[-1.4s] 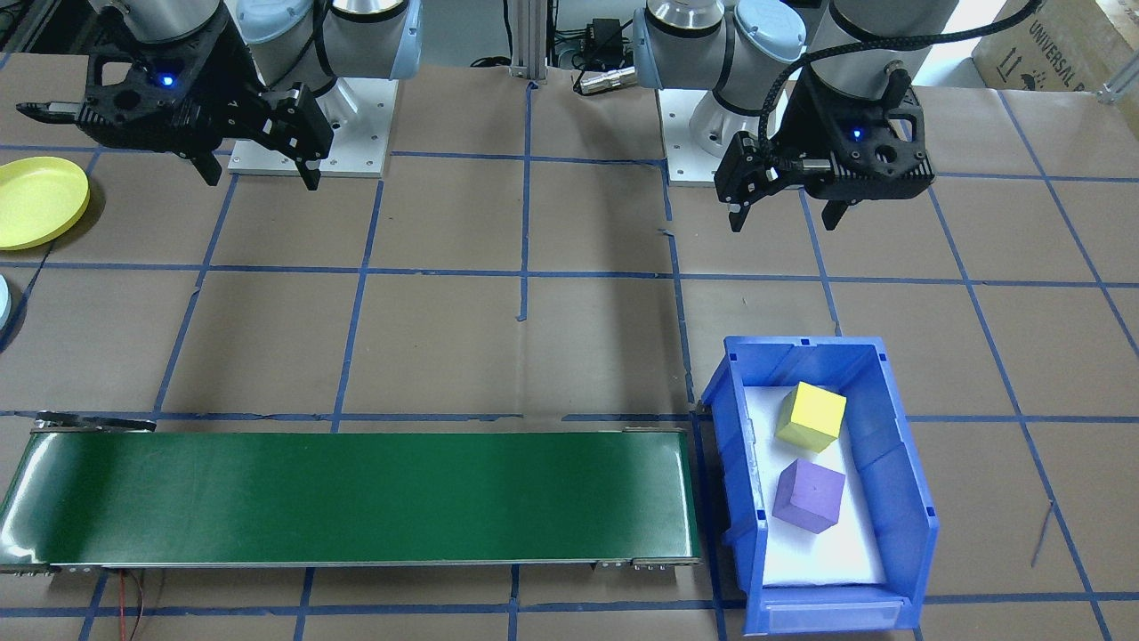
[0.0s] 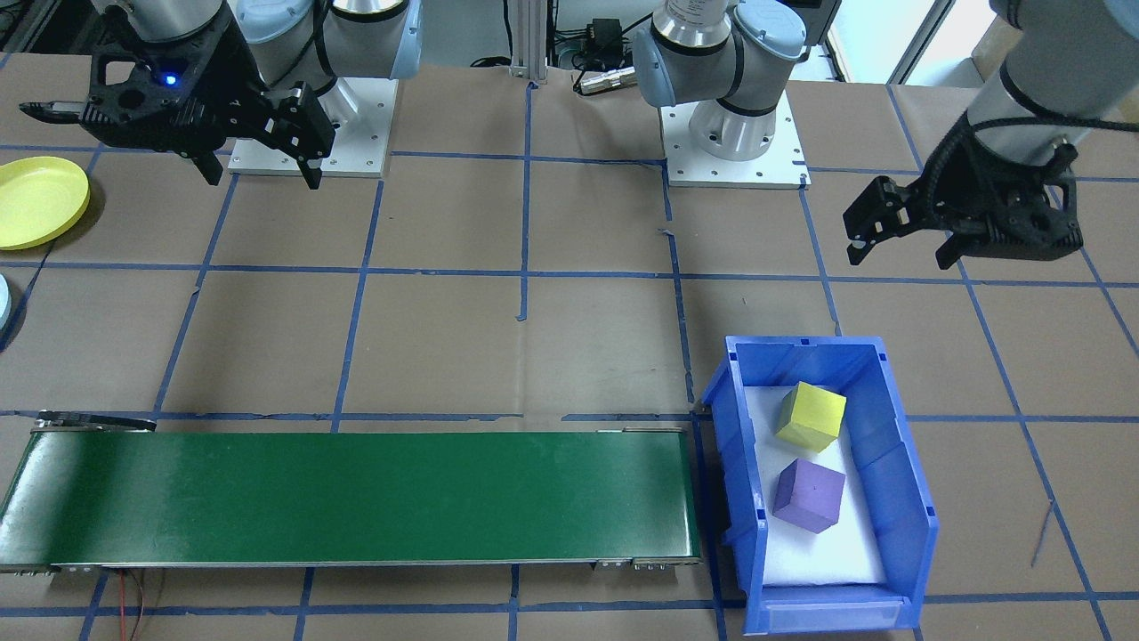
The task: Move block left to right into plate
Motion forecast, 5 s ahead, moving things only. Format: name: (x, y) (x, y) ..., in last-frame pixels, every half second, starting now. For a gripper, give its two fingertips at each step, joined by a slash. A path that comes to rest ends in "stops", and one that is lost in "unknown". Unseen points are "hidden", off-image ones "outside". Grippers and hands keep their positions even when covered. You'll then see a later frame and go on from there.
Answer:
yellow cube: (812, 415) (812, 415) (812, 415) (812, 415) (812, 415) (812, 415) (811, 416) (810, 418) (824, 417) (786, 427) (734, 440)
robot's left gripper: (938, 262)/(855, 259) (928, 345)/(851, 337) (859, 381)/(784, 356) (862, 409)/(791, 376) (854, 411)/(787, 380) (847, 422)/(782, 391) (846, 434)/(782, 404) (820, 432)/(787, 417) (831, 428)/(803, 418) (871, 386)/(833, 375) (799, 412)/(758, 400)

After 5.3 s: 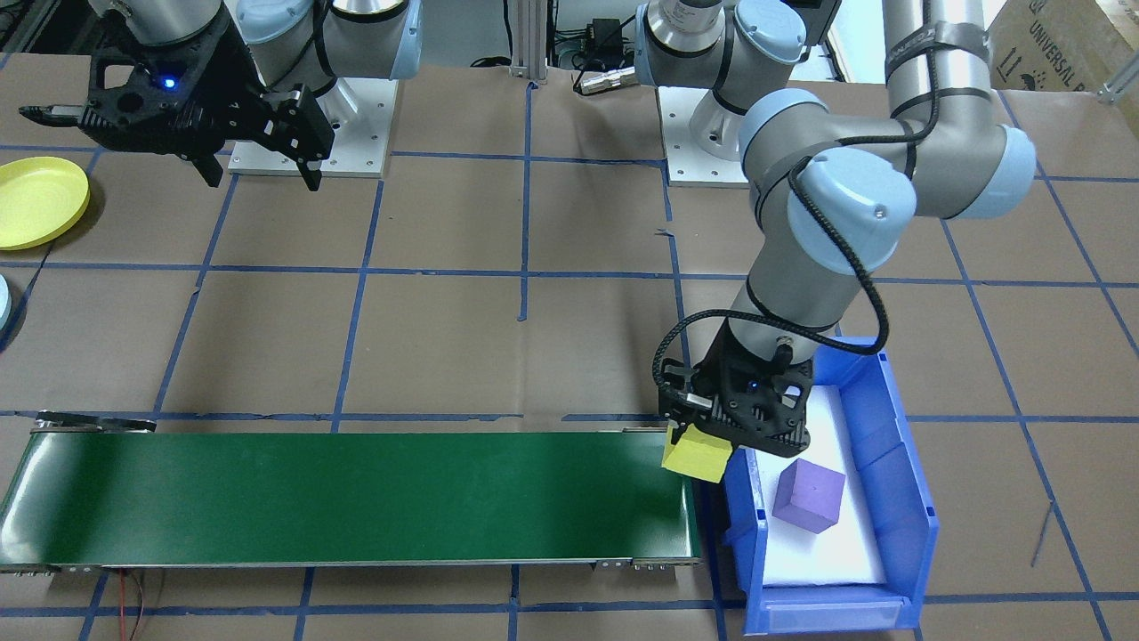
yellow cube: (699, 449) (667, 466) (634, 483) (604, 495) (579, 495) (551, 495) (522, 495) (494, 495) (468, 496) (442, 497) (411, 497)
purple cube: (808, 495) (808, 495) (808, 495) (808, 495) (808, 495) (808, 495) (808, 495) (812, 496) (820, 498) (829, 500) (768, 500)
robot's left gripper: (720, 451)/(682, 440) (679, 486)/(640, 474) (694, 499)/(619, 474) (776, 476)/(692, 459) (904, 480)/(821, 459) (890, 488)/(816, 460) (882, 493)/(810, 464) (854, 501)/(785, 471) (818, 506)/(791, 494) (842, 503)/(820, 495) (789, 472)/(761, 461)
robot's right gripper: (312, 183)/(220, 180) (312, 183)/(220, 180) (312, 183)/(220, 180) (311, 183)/(219, 180) (309, 185)/(217, 182) (307, 185)/(215, 181) (307, 185)/(215, 181) (308, 184)/(216, 180) (303, 171)/(209, 167) (302, 172)/(208, 170) (284, 199)/(189, 201)

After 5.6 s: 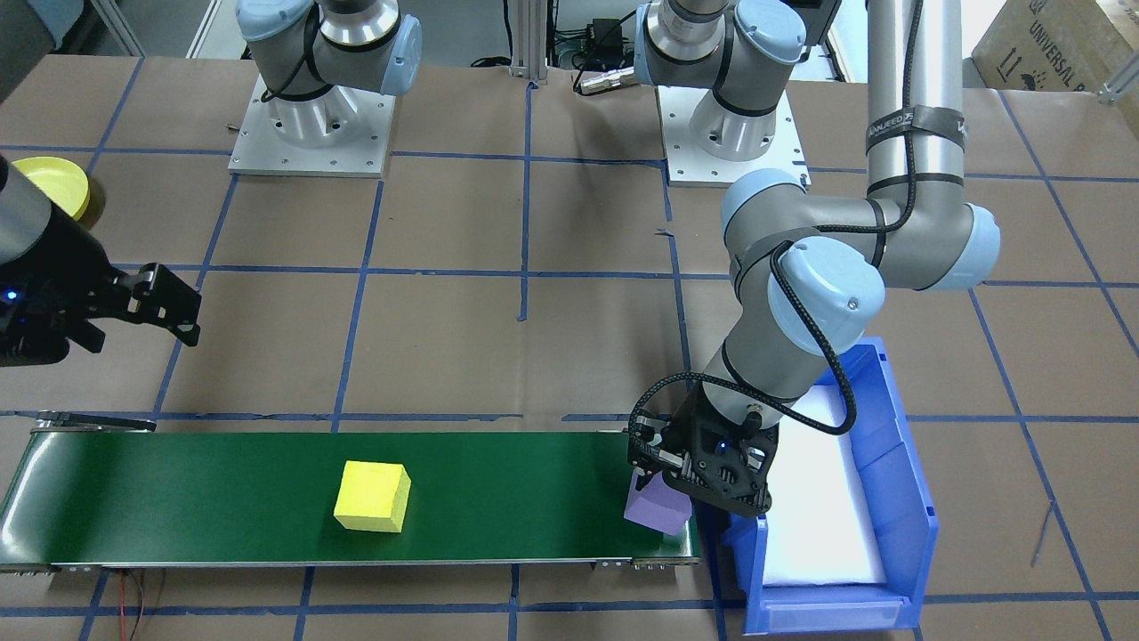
yellow cube: (372, 497) (341, 497) (309, 497) (278, 497) (248, 497) (218, 497) (187, 498) (159, 499) (138, 500) (117, 502) hidden
purple cube: (660, 499) (632, 497) (603, 496) (574, 495) (544, 495) (514, 495) (484, 495) (457, 495) (431, 496) (406, 497) (374, 497)
robot's left gripper: (705, 504)/(630, 475) (707, 499)/(631, 471) (816, 385)/(725, 365) (888, 227)/(796, 214) (838, 232)/(751, 213) (826, 246)/(742, 226) (850, 240)/(763, 226) (858, 232)/(770, 228) (854, 228)/(768, 229) stops
robot's right gripper: (192, 342)/(103, 349) (173, 432)/(100, 442) (160, 461)/(96, 468) (156, 470)/(98, 476) (159, 469)/(101, 475) (160, 469)/(102, 475) (160, 471)/(103, 477) (168, 473)/(111, 478) (160, 492)/(102, 497) (143, 504)/(112, 506) (117, 502)/(104, 503)

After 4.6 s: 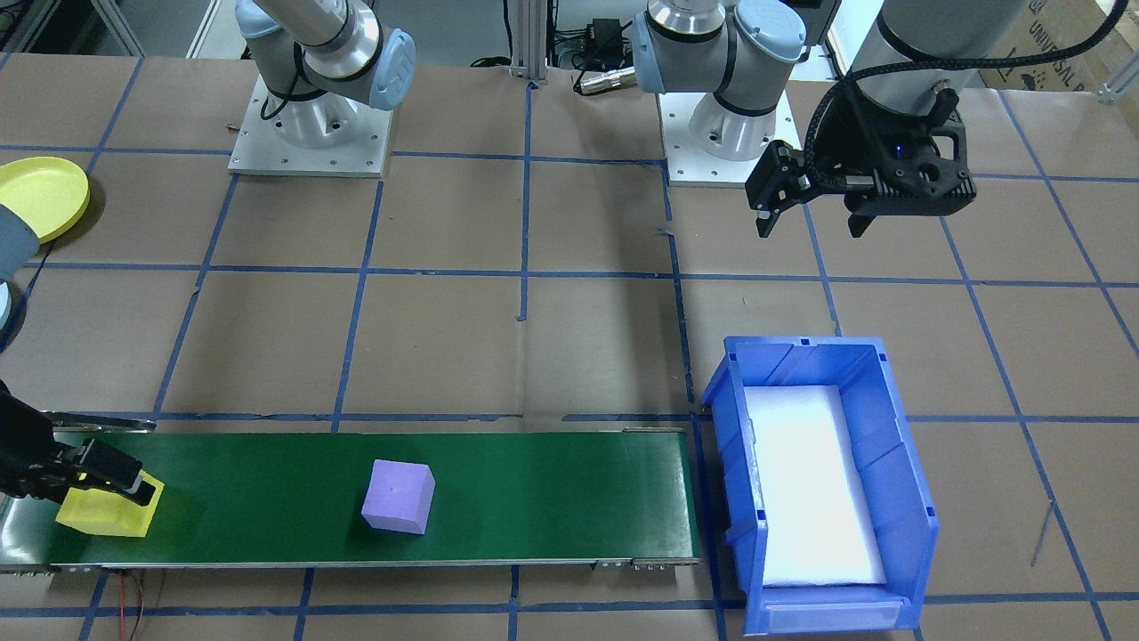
yellow cube: (110, 502) hidden hidden hidden hidden (9, 195) (20, 203) stops
purple cube: (399, 497) (363, 497) (328, 497) (294, 497) (265, 497) (235, 497) (206, 497) (176, 497) (147, 497) (117, 497) (90, 498)
robot's right gripper: (135, 504)/(116, 505) (101, 500)/(88, 501) (10, 412)/outside outside outside (17, 184)/outside outside outside outside (69, 444)/(7, 451) (92, 474)/(35, 476)

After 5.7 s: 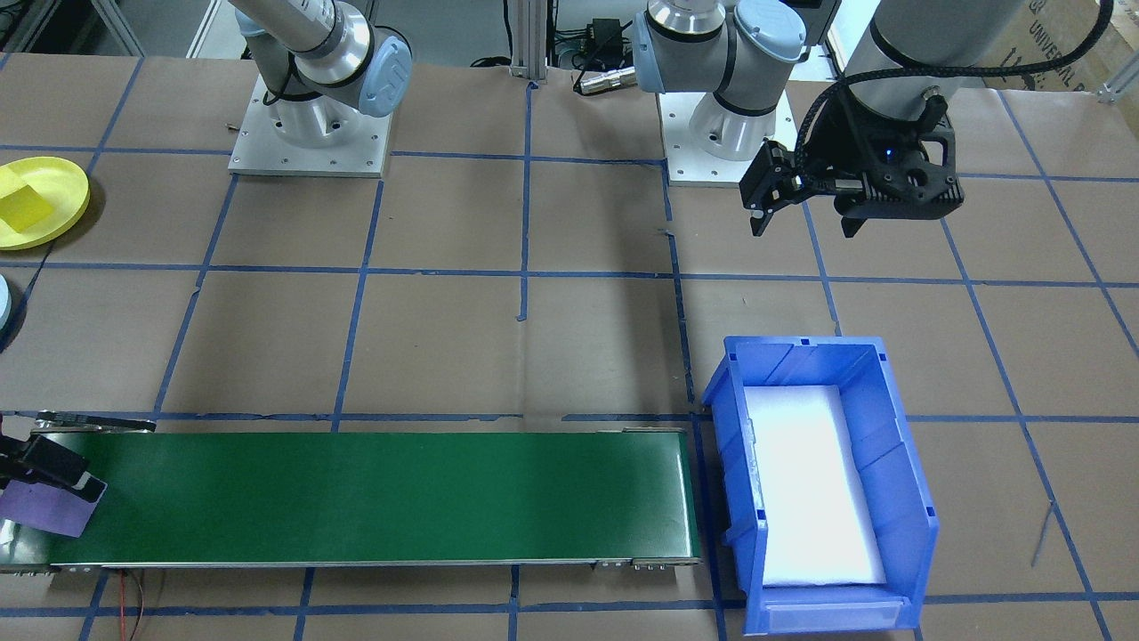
purple cube: (50, 500) (24, 495) hidden hidden hidden hidden hidden hidden hidden hidden hidden
robot's right gripper: (90, 503)/(63, 502) (50, 501)/(27, 502) outside outside outside outside outside (147, 296)/(65, 308) (323, 239)/(232, 252) (388, 194)/(299, 210) (376, 199)/(287, 212)

